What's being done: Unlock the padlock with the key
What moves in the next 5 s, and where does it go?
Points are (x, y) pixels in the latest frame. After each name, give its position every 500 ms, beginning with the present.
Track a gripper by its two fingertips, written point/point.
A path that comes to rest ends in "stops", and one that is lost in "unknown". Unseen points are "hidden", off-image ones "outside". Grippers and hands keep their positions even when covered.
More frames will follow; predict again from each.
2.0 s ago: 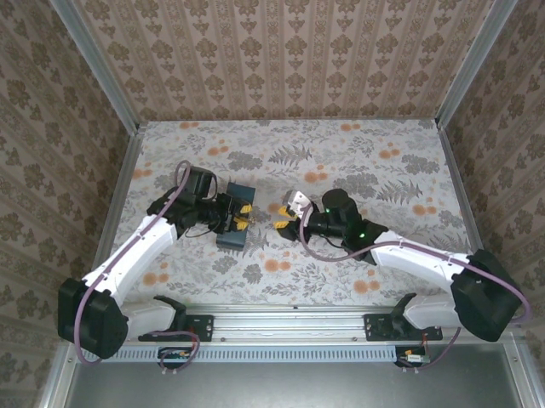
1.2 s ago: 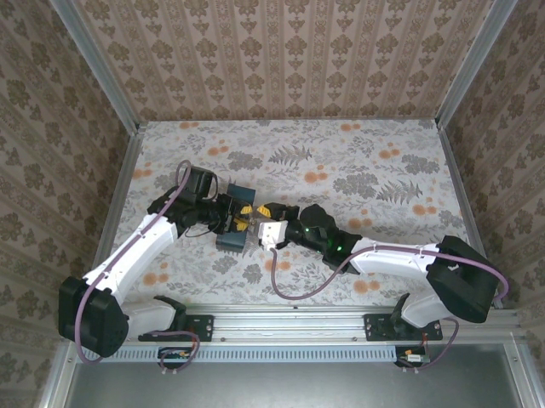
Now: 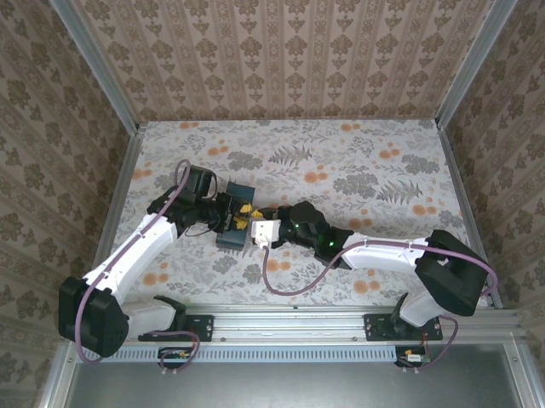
robot's right gripper: (253, 220)/(253, 215) (253, 212)/(253, 212) (252, 210)/(252, 210) (250, 209)/(253, 212) (262, 225)/(267, 218) (251, 234)/(251, 223) (245, 222)/(246, 213) (255, 215)/(255, 207) (252, 219)/(252, 212) (249, 201)/(252, 195) (250, 221)/(254, 220)

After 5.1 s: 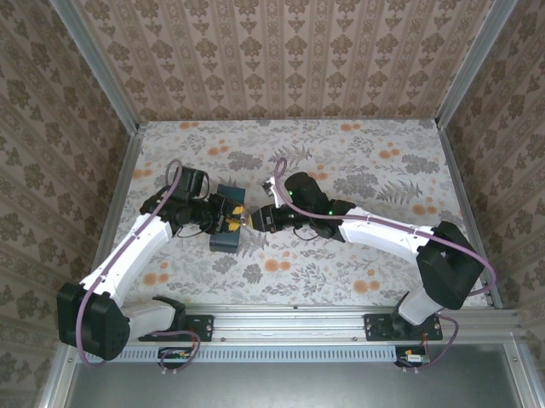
dark teal box: (227, 218) (227, 218) (225, 217) (221, 209) (220, 196) (222, 197) (225, 203) (227, 208) stops
small brass padlock: (233, 218) (233, 218) (232, 216) (229, 210) (229, 200) (230, 203) (230, 209) (231, 215) stops
small silver key on a ring: (244, 221) (244, 221) (243, 219) (241, 212) (241, 205) (242, 209) (242, 215) (242, 222) stops
robot's left gripper: (239, 221)/(242, 213) (239, 221)/(242, 213) (238, 220)/(240, 212) (234, 213)/(237, 206) (235, 202)/(238, 195) (237, 204)/(241, 197) (237, 214)/(240, 207) stops
robot's right gripper: (249, 221)/(254, 220) (245, 225)/(248, 223) (245, 221)/(245, 221) (241, 214)/(241, 214) (242, 205)/(242, 205) (245, 203)/(244, 207) (267, 208)/(271, 208) (252, 236)/(254, 224) (246, 224)/(246, 215) stops

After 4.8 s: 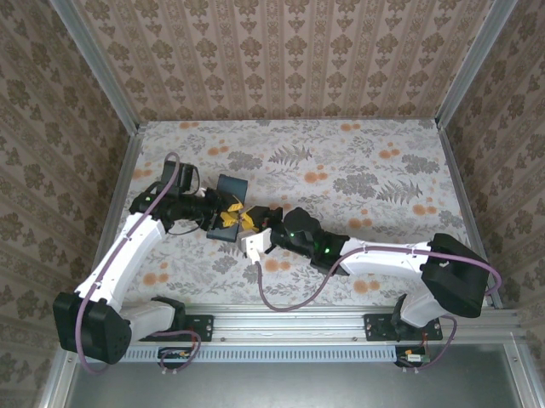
robot's right gripper: (244, 222)/(244, 214) (245, 223)/(244, 213) (251, 220)/(251, 211) (248, 217)/(247, 210) (244, 216)/(242, 209) (242, 217)/(240, 211) (240, 223)/(238, 218) (238, 220)/(238, 218) (239, 216)/(240, 215) (242, 205)/(242, 205) (247, 203)/(252, 197)

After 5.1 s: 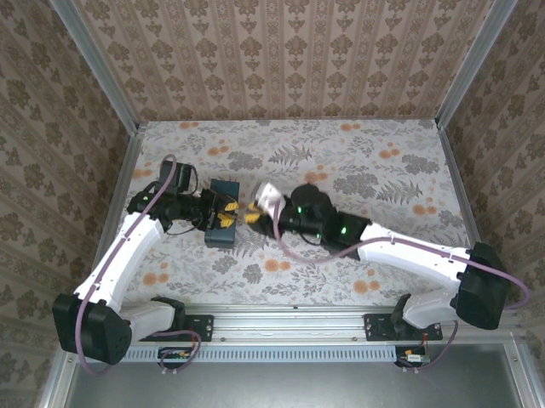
dark teal box: (222, 213) (222, 215) (222, 214) (221, 214) (218, 213) (220, 212) (221, 216) (221, 218) (222, 220) (232, 229) (240, 228)
small brass padlock: (227, 214) (227, 214) (227, 214) (226, 213) (224, 212) (225, 212) (226, 215) (225, 217) (226, 217) (234, 218) (240, 216)
small silver key on a ring: (236, 219) (237, 219) (237, 219) (236, 218) (234, 218) (235, 216) (236, 218) (235, 221) (237, 221) (246, 221) (253, 219)
robot's left gripper: (233, 217)/(236, 209) (233, 218)/(236, 210) (234, 218)/(237, 210) (232, 216)/(235, 208) (229, 219)/(232, 211) (231, 214)/(234, 206) (231, 219)/(234, 211) (231, 220)/(234, 212) (232, 219)/(234, 211) (219, 227)/(225, 212) (221, 230)/(231, 218)
robot's right gripper: (246, 216)/(250, 207) (243, 221)/(243, 212) (239, 219)/(239, 212) (238, 216)/(238, 216) (234, 219)/(234, 219) (233, 208)/(233, 208) (249, 193)/(257, 189) (235, 216)/(246, 212) (228, 217)/(234, 217) (240, 220)/(242, 219) (247, 218)/(249, 217)

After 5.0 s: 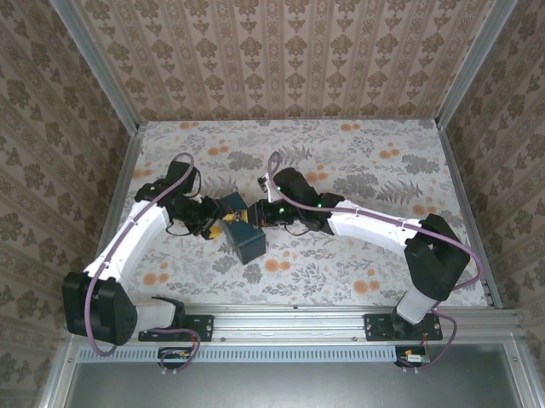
dark teal box: (241, 228) (250, 219) (254, 215) (253, 214) (252, 213) (254, 214) stops
small brass padlock: (240, 216) (249, 214) (258, 207) (259, 204) (257, 203) (260, 205) (264, 206) stops
small silver key on a ring: (254, 218) (262, 218) (269, 214) (269, 212) (267, 211) (270, 214) (274, 213) stops
robot's left gripper: (221, 230)/(231, 218) (219, 235)/(229, 226) (211, 203)/(223, 195) (226, 197)/(237, 191) (225, 194)/(234, 188) (227, 197)/(235, 192) stops
robot's right gripper: (247, 216)/(249, 216) (250, 215)/(252, 215) (259, 206)/(261, 207) (258, 205)/(259, 205) (256, 202)/(258, 203) (258, 203)/(264, 206) (269, 189)/(277, 187) (264, 211)/(270, 196) (264, 211)/(269, 198) (269, 213)/(274, 202) (267, 214)/(271, 204)

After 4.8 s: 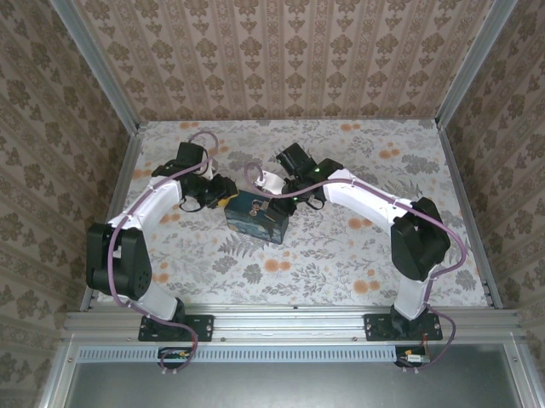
robot's right gripper: (267, 214)/(271, 205) (263, 214)/(267, 203) (263, 208)/(266, 204) (258, 211)/(262, 210) (258, 208)/(261, 209) (261, 199)/(270, 198) (262, 221)/(267, 204) (265, 221)/(267, 204) (264, 222)/(265, 207) (262, 212)/(263, 204) (263, 207)/(266, 201)

